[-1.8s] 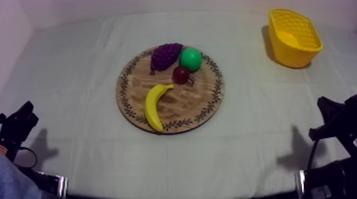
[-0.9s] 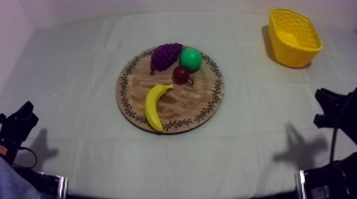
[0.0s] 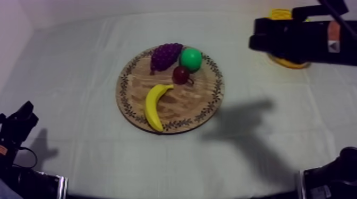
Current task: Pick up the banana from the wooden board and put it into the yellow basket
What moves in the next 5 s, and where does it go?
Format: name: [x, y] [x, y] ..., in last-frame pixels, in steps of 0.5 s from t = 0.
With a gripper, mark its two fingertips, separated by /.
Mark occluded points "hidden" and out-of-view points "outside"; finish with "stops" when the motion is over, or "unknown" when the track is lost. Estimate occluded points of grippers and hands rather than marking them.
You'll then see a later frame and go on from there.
yellow banana: [154, 106] [154, 106] [154, 106] [154, 106] [154, 106] [154, 106] [156, 106] [161, 106] [163, 103] [179, 66] [228, 2]
robot's right gripper: [250, 44]/[255, 45] [200, 78]/[206, 78] [167, 96]/[174, 96] [145, 91]/[165, 89] [132, 93]/[176, 86] [134, 91]/[172, 86] [139, 101]/[171, 95] [148, 102]/[171, 97] [154, 108]/[167, 105] [155, 62]/[170, 60] outside

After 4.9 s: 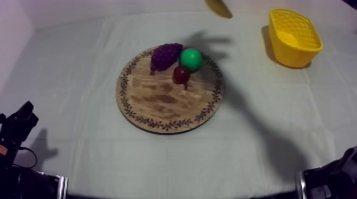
yellow banana: [215, 2] [283, 2] [298, 19] [295, 33] [293, 40] stops
robot's right gripper: outside outside [291, 14]/[301, 18] [287, 27]/[297, 31] [284, 26]/[296, 33] [308, 29]/[309, 29] [317, 58]/[318, 58] [312, 108]/[312, 108] [318, 104]/[319, 104] [320, 101]/[320, 101] [320, 101]/[320, 101]

